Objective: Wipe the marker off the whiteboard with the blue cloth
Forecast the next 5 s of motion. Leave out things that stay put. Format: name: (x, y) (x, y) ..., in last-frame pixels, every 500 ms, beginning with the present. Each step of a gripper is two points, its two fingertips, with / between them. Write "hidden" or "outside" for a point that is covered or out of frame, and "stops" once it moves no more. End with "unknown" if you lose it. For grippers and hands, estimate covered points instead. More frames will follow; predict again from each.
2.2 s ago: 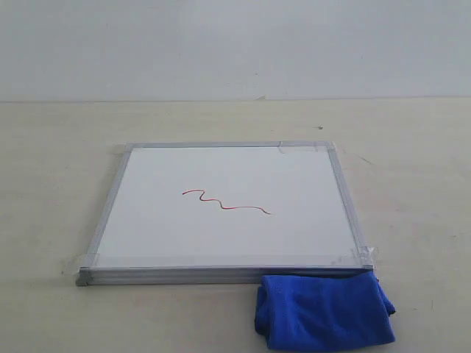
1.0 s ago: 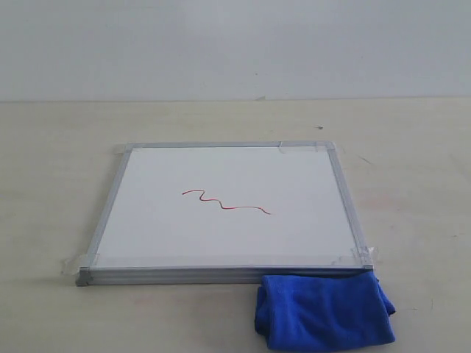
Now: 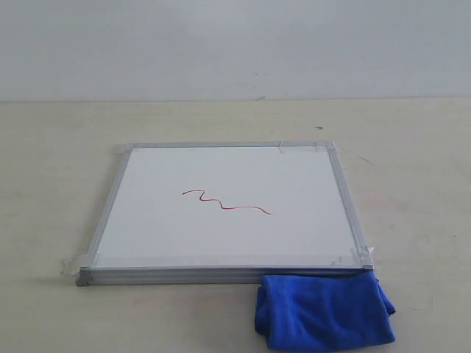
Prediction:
blue cloth: (325, 311) (325, 311) (325, 311) (325, 311) (325, 311) (325, 311) (324, 311) (325, 309) (328, 295) (304, 238) (253, 161)
robot's right gripper: outside (426, 85)/(426, 85) (340, 212)/(340, 212) (321, 274)/(337, 241) (320, 296)/(338, 264) (311, 317)/(338, 278) (306, 308)/(338, 277) (319, 296)/(336, 282) (338, 294)/(339, 293) (329, 195)/(331, 193) (276, 131)/(278, 129)

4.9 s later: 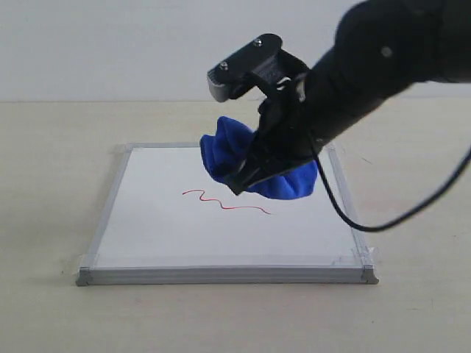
blue cloth: (257, 161) (238, 162) (251, 179) (265, 196) (265, 186) (219, 196) (258, 174) (238, 185) (244, 179) (215, 177) (230, 168)
robot's right gripper: (286, 138)/(288, 137) (265, 141)/(267, 140) (286, 196)/(287, 195) (282, 203)/(283, 203) (286, 181)/(286, 180) (246, 183)/(247, 182) (247, 171)/(248, 171) (265, 175)/(266, 174) (267, 173)/(268, 172) (215, 173)/(216, 172) (203, 168)/(204, 167)

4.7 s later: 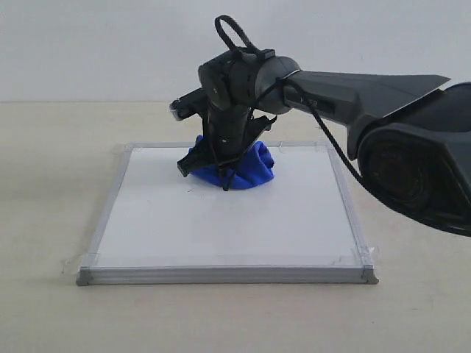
blue cloth: (232, 164) (228, 170) (222, 175) (216, 177) (237, 178) (286, 158) (368, 169) (402, 188) (387, 196) (380, 198) (380, 198)
robot's right gripper: (255, 153)/(256, 153) (238, 155)/(239, 154) (226, 184)/(227, 183) (255, 166)/(256, 165) (239, 182)/(240, 181) (298, 170)/(299, 169) (449, 126)/(450, 125) (416, 179)/(417, 180) (404, 166)/(437, 178) (402, 158)/(437, 153) (409, 201)/(438, 187)

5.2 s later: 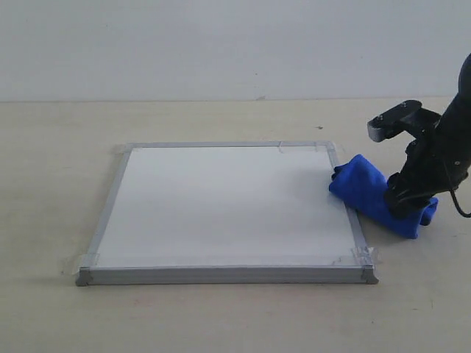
blue cloth: (380, 198) (384, 199) (371, 205) (372, 202) (376, 198) stops
robot's right gripper: (420, 206)/(448, 191) (436, 211)/(438, 210) (399, 213)/(400, 214) (405, 209)/(406, 209) (411, 204)/(412, 205) (412, 203)/(414, 204) (392, 202)/(434, 215) (423, 149)/(464, 157) (468, 180)/(468, 180) outside outside

